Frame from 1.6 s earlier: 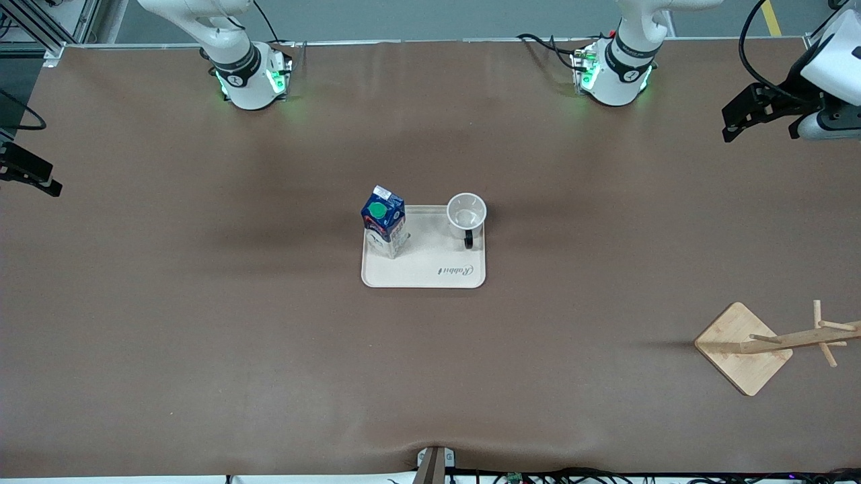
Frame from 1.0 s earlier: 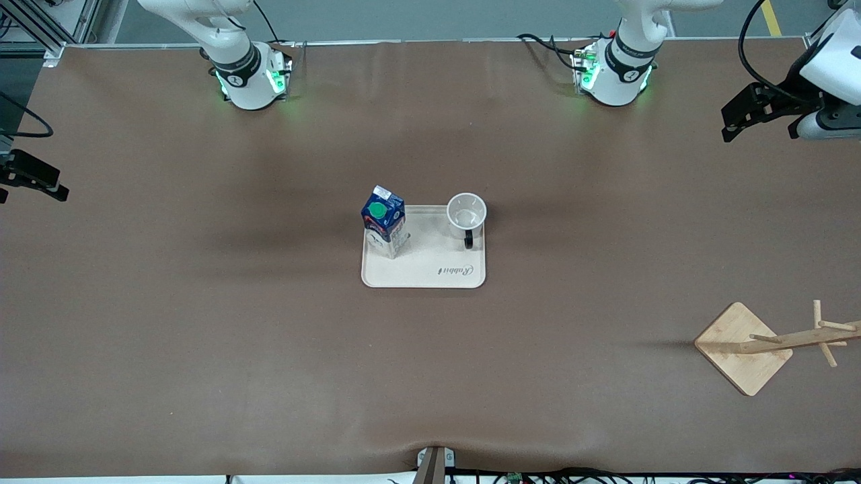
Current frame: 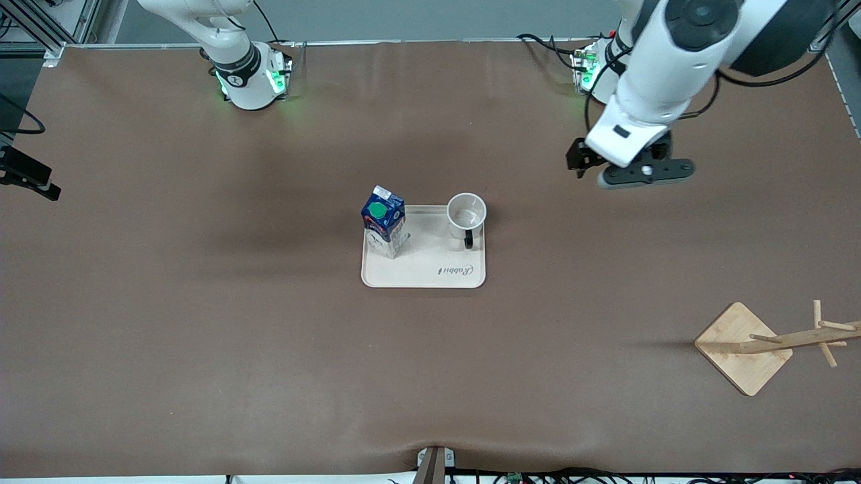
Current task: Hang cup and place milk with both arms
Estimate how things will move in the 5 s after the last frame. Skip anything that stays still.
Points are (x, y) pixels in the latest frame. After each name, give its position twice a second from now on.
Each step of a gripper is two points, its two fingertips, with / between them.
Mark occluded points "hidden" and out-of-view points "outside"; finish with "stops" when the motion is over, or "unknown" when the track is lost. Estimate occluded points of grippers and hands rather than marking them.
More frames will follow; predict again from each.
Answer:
white smiley mug: (465, 216) (465, 216) (465, 216) (465, 216) (465, 216) (465, 219) (478, 234) (542, 259) (643, 280) (728, 294) (776, 291)
robot's left gripper: (580, 174)/(630, 169) (525, 192)/(567, 187) (485, 204)/(523, 197) (473, 208)/(504, 202) (472, 203)/(494, 200) (478, 206)/(482, 205) (488, 228)/(490, 228) (555, 243)/(558, 242) (663, 262)/(666, 260) (741, 273)/(743, 271) (795, 269)/(798, 268)
robot's right gripper: outside/(56, 196) outside/(57, 197) (22, 209)/(77, 206) (64, 222)/(112, 219) (113, 221)/(153, 218) (167, 218)/(209, 219) (181, 216)/(223, 219) (240, 214)/(282, 220) (319, 196)/(358, 212) (355, 192)/(390, 212) (363, 197)/(396, 218)

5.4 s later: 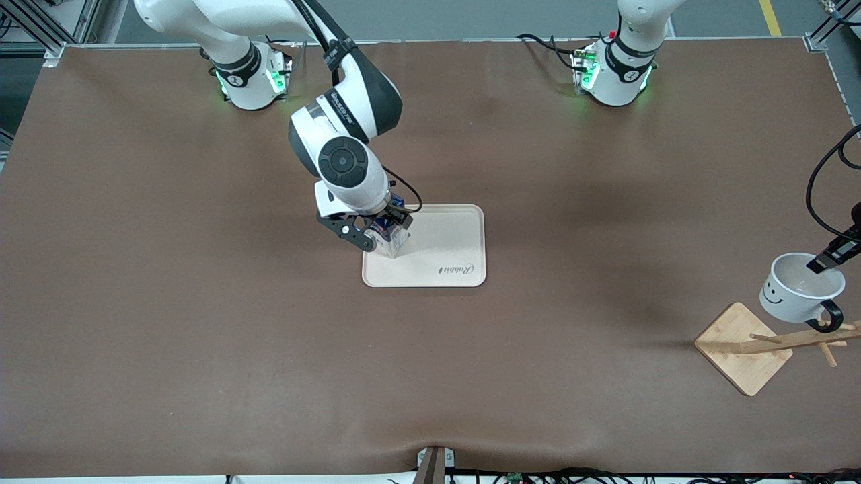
white smiley mug: (802, 289) (805, 297) (803, 308) (804, 330) (805, 339) (806, 328) (805, 330) (805, 336) (805, 327) (805, 328) (805, 334)
blue and white milk carton: (389, 226) (391, 226) (351, 218) (248, 247) (183, 256) (165, 246) (170, 235) (174, 233) (176, 228) stops
robot's left gripper: (813, 269)/(816, 267) (816, 277)/(819, 275) (814, 287)/(816, 285) (810, 298)/(823, 287) (800, 298)/(828, 276) (792, 259)/(833, 240) (793, 223)/(844, 210) (761, 189)/(819, 181) (740, 160)/(802, 154) (737, 146)/(798, 141) (733, 146)/(794, 141)
robot's right gripper: (366, 200)/(399, 220) (377, 204)/(401, 218) (329, 194)/(357, 206) (205, 237)/(235, 242) (146, 249)/(175, 252) (122, 237)/(150, 239) (139, 226)/(165, 228) (142, 225)/(170, 228) (133, 227)/(171, 230) (107, 240)/(149, 244) (66, 246)/(115, 246)

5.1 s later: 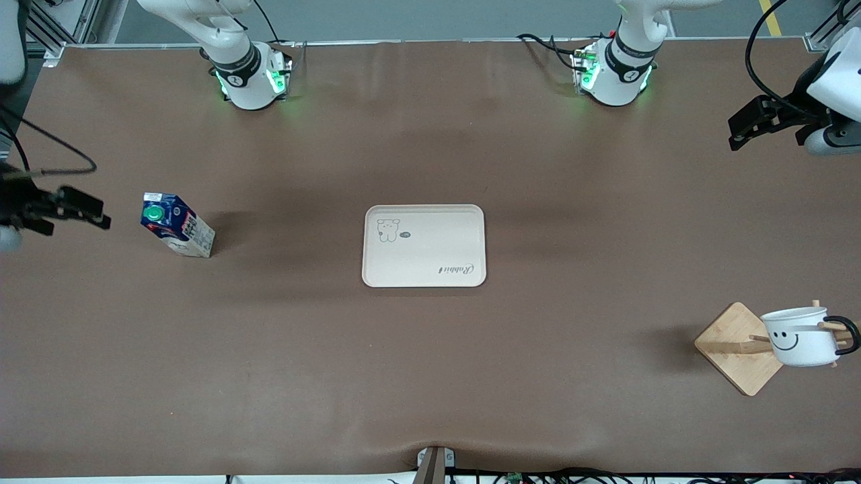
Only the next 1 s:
robot's right gripper: (55, 231)/(107, 226) (36, 189)/(92, 181) (35, 186)/(92, 178)

